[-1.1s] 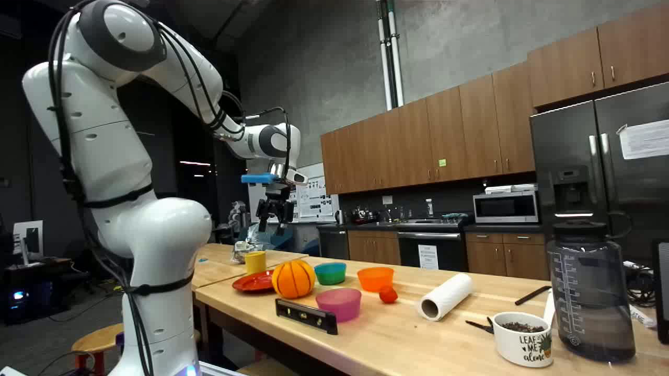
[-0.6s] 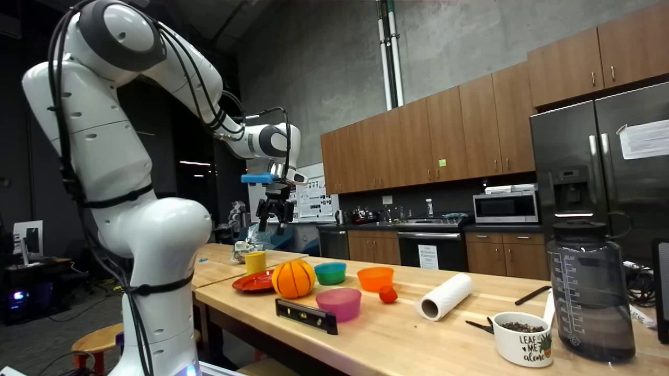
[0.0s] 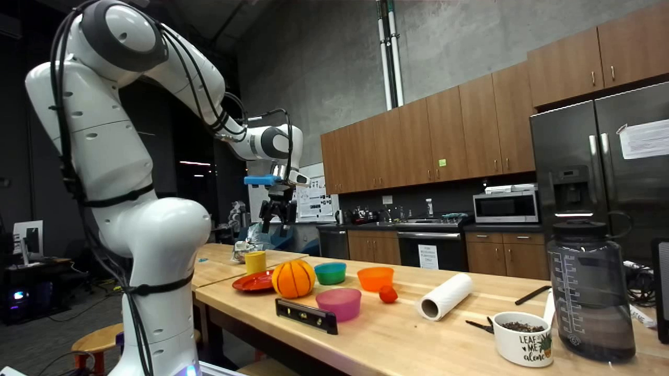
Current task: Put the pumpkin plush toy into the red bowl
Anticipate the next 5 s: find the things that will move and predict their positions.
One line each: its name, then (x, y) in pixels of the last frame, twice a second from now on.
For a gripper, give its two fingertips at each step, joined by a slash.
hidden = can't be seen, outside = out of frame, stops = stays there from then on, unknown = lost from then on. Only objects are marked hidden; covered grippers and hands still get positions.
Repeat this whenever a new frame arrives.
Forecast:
orange pumpkin plush toy: (294, 279) (294, 279) (294, 279) (294, 279) (294, 279) (293, 281) (298, 277) (313, 266) (335, 252) (353, 249) (365, 256)
gripper: (282, 238)/(266, 234) (302, 248)/(285, 244) (323, 257)/(305, 253) (310, 262)/(293, 254) (306, 270)/(289, 262) (298, 276)/(288, 270) (298, 269)/(295, 268) (312, 257)/(310, 256) (332, 242)/(330, 241) (353, 238)/(352, 237) (363, 247)/(362, 247)

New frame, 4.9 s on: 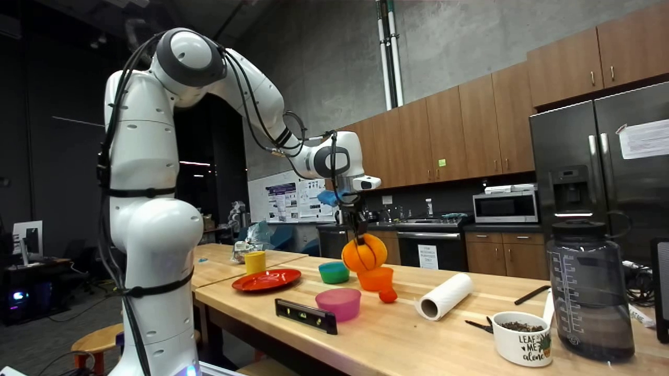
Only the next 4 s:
gripper: (361, 245)/(360, 244) (368, 249)/(364, 246) (371, 242)/(363, 236) (356, 232)/(345, 226) (343, 225)/(330, 221) (350, 245)/(338, 241) (360, 260)/(350, 257) (362, 257)/(353, 253) (348, 246)/(338, 242)

